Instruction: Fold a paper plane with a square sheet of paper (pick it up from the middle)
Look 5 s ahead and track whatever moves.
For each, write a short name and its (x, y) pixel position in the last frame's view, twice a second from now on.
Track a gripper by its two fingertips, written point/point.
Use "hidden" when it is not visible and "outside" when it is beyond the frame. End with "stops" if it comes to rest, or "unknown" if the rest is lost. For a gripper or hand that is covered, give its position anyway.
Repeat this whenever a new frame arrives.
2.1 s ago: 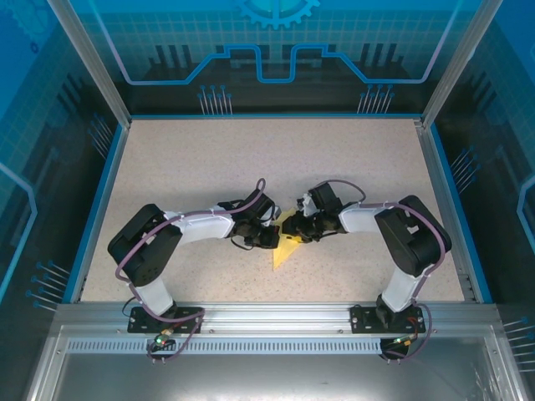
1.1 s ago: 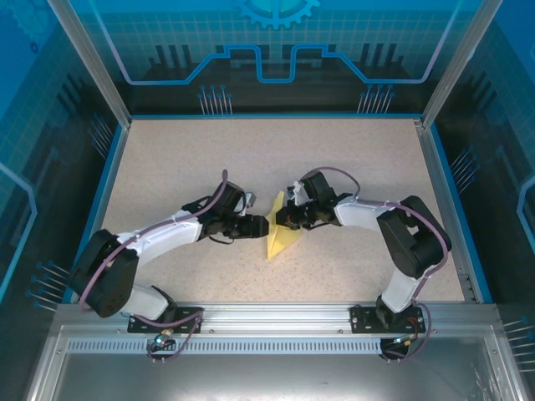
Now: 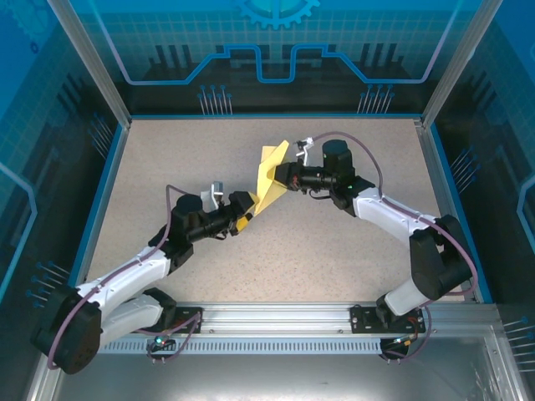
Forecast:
yellow folded paper: (271, 176) (272, 176) (273, 178) (273, 178) (268, 170) (260, 167) (269, 190) (293, 219) (293, 221) stops
robot's left gripper: (251, 215)/(258, 200) (258, 204)/(261, 193) (260, 201)/(262, 196) (261, 200)/(261, 199) (258, 197)/(258, 197) (242, 187)/(242, 187) (262, 208)/(262, 208) (284, 239)/(284, 241) (289, 236)/(295, 255) (262, 213)/(279, 226) (221, 220)/(240, 220)
robot's right gripper: (269, 175)/(269, 175) (269, 175)/(269, 175) (271, 175)/(271, 175) (272, 179)/(273, 180) (277, 179)/(280, 184) (298, 180)/(306, 187) (315, 181)/(325, 187) (317, 191)/(324, 196) (316, 210)/(320, 213) (295, 219)/(298, 221) (267, 227)/(270, 227)

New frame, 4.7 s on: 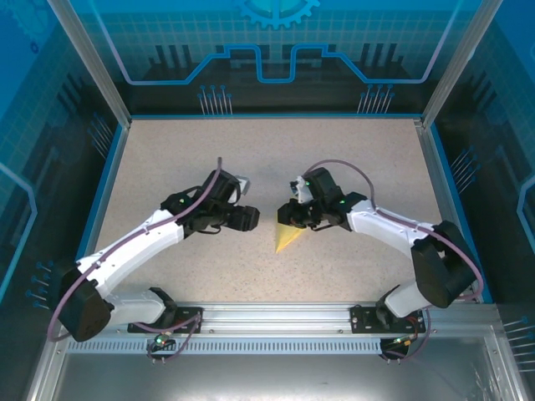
robot's left gripper: (235, 212)/(255, 218) (222, 221)/(241, 220) (230, 225)/(248, 224) (249, 227)/(266, 225) (269, 224)/(283, 221) (281, 222)/(290, 220) (284, 224)/(291, 222) (279, 223)/(286, 222) (281, 222)/(288, 221) stops
robot's right gripper: (277, 219)/(280, 220) (273, 232)/(276, 232) (288, 242)/(291, 242) (291, 241)/(293, 241) (292, 241)/(292, 241) (293, 241)/(293, 241) (293, 241)/(293, 241) (293, 241)/(293, 241) (293, 241)/(293, 241) (293, 241)/(293, 241) (298, 239)/(299, 240)

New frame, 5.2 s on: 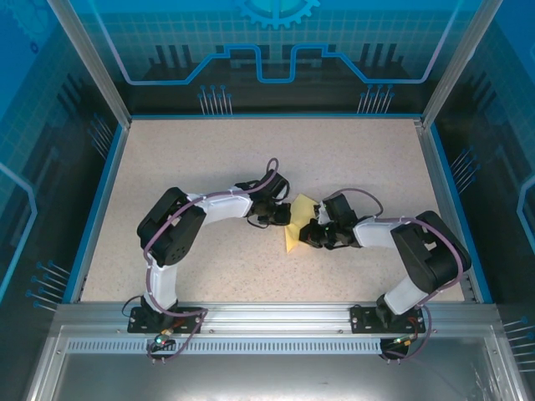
robot's left gripper: (285, 221)/(286, 222) (285, 220)/(288, 221) (284, 220)/(289, 220) (287, 224)/(296, 223) (288, 229)/(291, 229) (284, 233)/(290, 233) (289, 232)/(289, 232) (290, 233)/(290, 233) (289, 234)/(289, 234) (292, 234)/(292, 234) (295, 236)/(295, 236)

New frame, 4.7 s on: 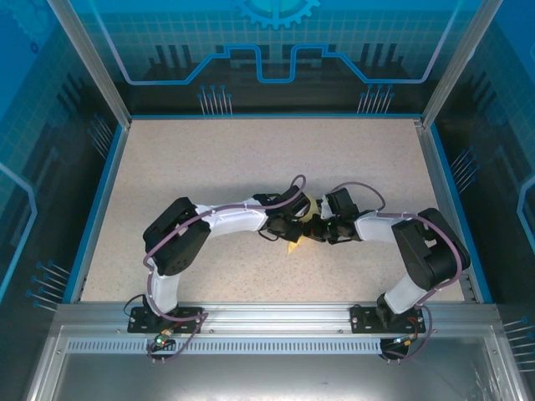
robot's left gripper: (294, 235)/(294, 235) (296, 236)/(296, 236) (298, 238)/(298, 238) (298, 238)/(298, 238) (301, 236)/(301, 236) (303, 237)/(303, 237) (304, 237)/(304, 237) stops

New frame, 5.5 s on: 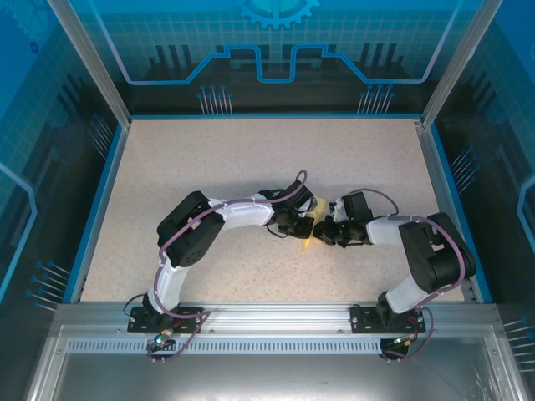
robot's left gripper: (307, 235)/(307, 235) (307, 234)/(307, 235) (308, 234)/(309, 234) (308, 234)/(309, 235) (298, 234)/(307, 237) (291, 245)/(301, 250) (293, 245)/(299, 248) (294, 245)/(295, 246) (293, 244)/(295, 245) (292, 243)/(295, 245) (293, 243)/(299, 247)
robot's right gripper: (312, 235)/(312, 235) (318, 224)/(320, 225) (313, 219)/(317, 223) (312, 218)/(313, 219) (314, 219)/(314, 219) (314, 219)/(314, 219) (314, 220)/(314, 220) (316, 221)/(316, 221) (317, 223)/(317, 223) stops

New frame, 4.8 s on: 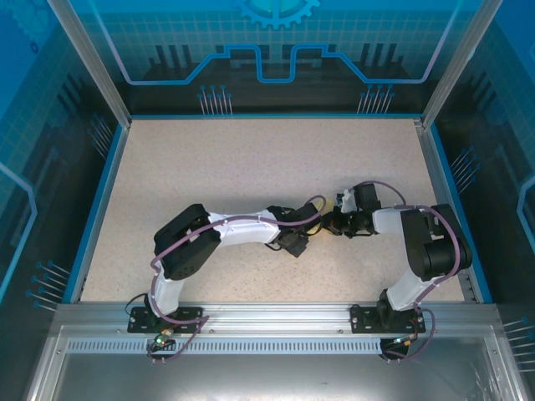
robot's left gripper: (291, 242)/(297, 246) (294, 231)/(301, 234) (303, 235)/(306, 236) stops
robot's right gripper: (319, 225)/(319, 225) (319, 225)/(319, 225) (319, 225)/(319, 225) (319, 225)/(319, 225) (318, 224)/(318, 224) (318, 222)/(321, 224) (319, 221)/(320, 221) (319, 221)/(319, 222) (324, 219)/(329, 222) (320, 214)/(322, 215) (314, 218)/(315, 218)

